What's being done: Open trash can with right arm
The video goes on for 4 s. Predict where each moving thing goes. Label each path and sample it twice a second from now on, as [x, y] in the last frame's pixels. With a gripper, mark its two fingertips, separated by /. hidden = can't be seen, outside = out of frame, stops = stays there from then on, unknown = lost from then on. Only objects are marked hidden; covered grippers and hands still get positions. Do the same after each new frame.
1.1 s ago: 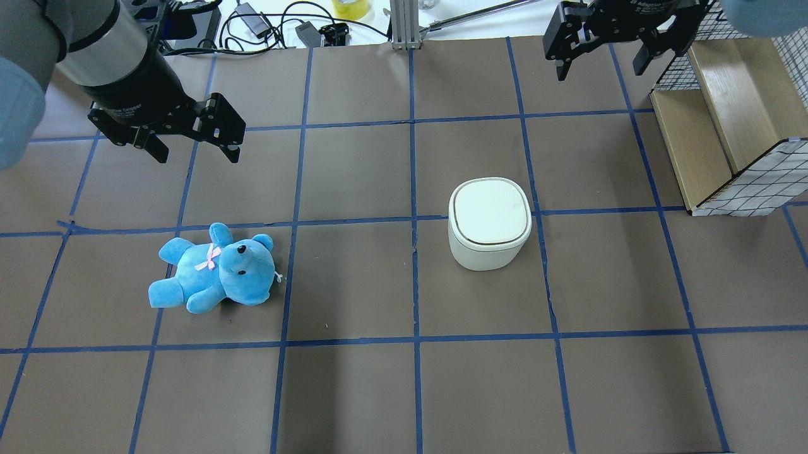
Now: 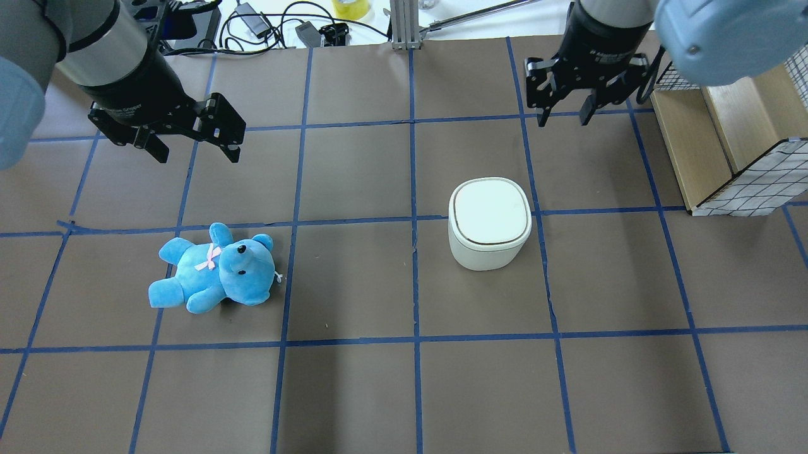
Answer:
white trash can lid: [490, 211] [490, 211] [490, 211] [489, 210] [489, 210] [488, 209] [479, 202] stops
robot's right gripper: [539, 120]/[583, 119] [513, 174]/[514, 174] [507, 201]/[507, 201] [507, 208]/[507, 208] [506, 211]/[507, 211] [502, 186]/[521, 183] [519, 100]/[581, 94] [555, 79]/[621, 77] [556, 84]/[623, 82]

